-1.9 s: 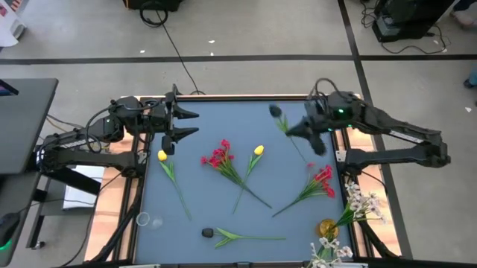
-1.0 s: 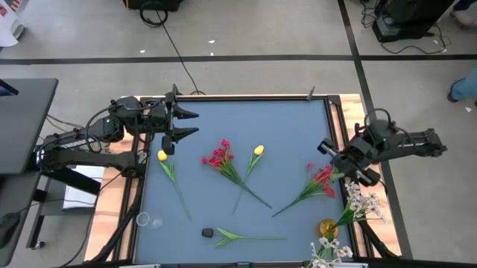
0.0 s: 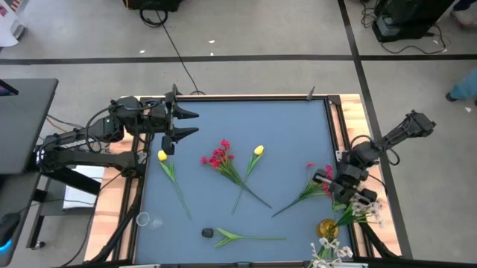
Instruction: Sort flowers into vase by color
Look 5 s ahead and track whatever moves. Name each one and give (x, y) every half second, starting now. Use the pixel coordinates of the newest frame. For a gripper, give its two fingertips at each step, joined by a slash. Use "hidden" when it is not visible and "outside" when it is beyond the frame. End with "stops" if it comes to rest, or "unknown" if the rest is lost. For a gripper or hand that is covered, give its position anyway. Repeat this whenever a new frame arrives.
black tulip: (338, 203) (332, 210) (322, 206) (311, 204) (292, 214) (293, 215) (294, 215) (297, 216) (306, 220) (314, 223) (316, 224)
robot's right gripper: (337, 211)/(337, 211) (334, 217)/(327, 214) (345, 220)/(327, 213) (337, 216)/(320, 208) (341, 217)/(324, 209) (299, 175)/(293, 160) (283, 188)/(276, 179) (282, 204)/(276, 201) (300, 224)/(293, 225) (320, 232)/(312, 234) (319, 232)/(309, 232)

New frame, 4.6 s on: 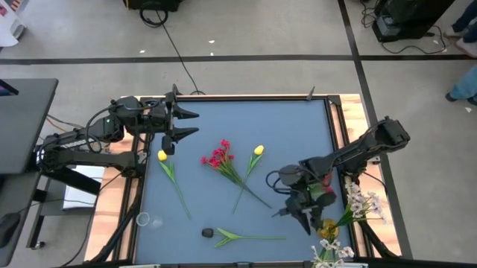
black tulip: (233, 237) (233, 237) (233, 237) (233, 237) (233, 237) (233, 237) (233, 237) (233, 237) (226, 225) (222, 191) (259, 168)
robot's right gripper: (320, 233)/(311, 235) (317, 230)/(306, 228) (311, 228)/(301, 225) (269, 191)/(264, 178) (248, 189)/(247, 179) (235, 207)/(235, 197) (242, 237)/(241, 227) (242, 246)/(240, 235) (238, 234)/(238, 233) (223, 195)/(223, 195) (262, 177)/(262, 176)

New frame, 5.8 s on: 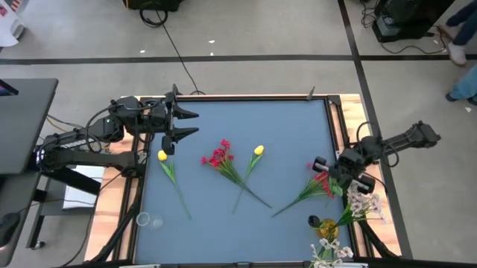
black tulip: (335, 185) (341, 202) (344, 213) (341, 219) (338, 226) (333, 229) stops
robot's right gripper: (333, 192)/(332, 192) (338, 205)/(338, 205) (343, 215)/(343, 215) (341, 228)/(340, 228) (350, 231)/(339, 228) (357, 221)/(342, 217) (328, 174)/(318, 164) (272, 153)/(273, 142) (241, 159)/(244, 152) (231, 170)/(236, 163) (234, 179)/(237, 174)

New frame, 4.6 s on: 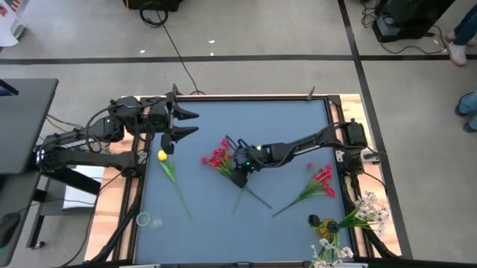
red flower bunch: (229, 168) (224, 167) (226, 133) (239, 96) (243, 86) (241, 84) (236, 93) (226, 116) (177, 164) (150, 191) (150, 203)
robot's left gripper: (199, 116)/(198, 128) (199, 115)/(198, 127) (198, 112)/(198, 121) (219, 120)/(220, 128) (241, 112)/(242, 121) (242, 106)/(244, 116) (251, 105)/(252, 110) (235, 134)/(235, 135) (170, 191)/(169, 192) (144, 209)/(143, 210) (144, 217)/(143, 218)
robot's right gripper: (231, 172)/(235, 166) (234, 177)/(236, 175) (233, 138)/(233, 138) (245, 105)/(245, 105) (250, 101)/(250, 101) (246, 102)/(246, 101) (246, 102)/(246, 102) (247, 107)/(248, 102) (262, 97)/(265, 91) (255, 107)/(258, 103) (253, 116)/(257, 110)

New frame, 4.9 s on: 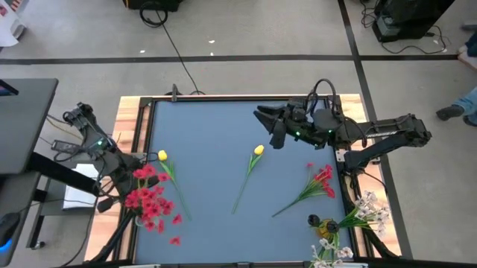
red flower bunch: (148, 203) (158, 203) (157, 206) (155, 216) (153, 224) stops
red flower bunch: (313, 188) (313, 188) (313, 188) (313, 188) (313, 188) (313, 188) (311, 188) (308, 189) (292, 195) (262, 176) (248, 163)
robot's left gripper: (143, 217)/(142, 218) (152, 212)/(148, 215) (151, 212)/(145, 217) (148, 195)/(141, 202) (160, 141)/(160, 148) (160, 145)/(160, 149) (160, 146)/(161, 150) (161, 133)/(163, 137) (162, 132)/(164, 136) (174, 134)/(179, 141) (203, 130)/(207, 144)
robot's right gripper: (254, 113)/(257, 108) (253, 118)/(257, 111) (254, 122)/(257, 115) (254, 123)/(258, 118) (278, 151)/(288, 150) (292, 186)/(300, 180) (307, 196)/(305, 185) (311, 196)/(308, 186) (297, 197)/(297, 196) (246, 165)/(246, 166) (244, 159)/(244, 160)

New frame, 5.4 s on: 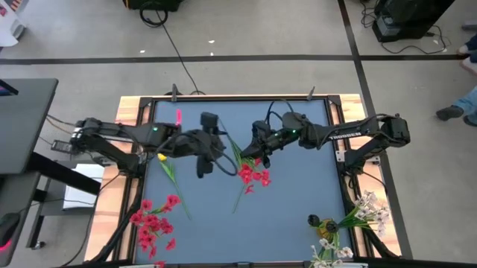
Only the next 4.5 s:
red flower bunch: (246, 162) (246, 163) (244, 154) (242, 145) (224, 124) (190, 134) (156, 145) (136, 167) (122, 179) (125, 188)
robot's left gripper: (226, 133)/(224, 146) (233, 139)/(231, 146) (232, 141)/(232, 142) (227, 135)/(227, 135) (206, 129)/(206, 129) (177, 145)/(177, 145) (156, 161)/(156, 161) (135, 186)/(135, 186) (128, 197)/(128, 197) (133, 202)/(133, 202)
robot's right gripper: (239, 157)/(240, 158) (240, 159)/(240, 160) (239, 157)/(239, 158) (236, 144)/(236, 147) (249, 115)/(245, 112) (250, 128)/(246, 123) (237, 143)/(237, 140) (216, 163)/(219, 162) (218, 173)/(222, 173) (218, 171)/(222, 172)

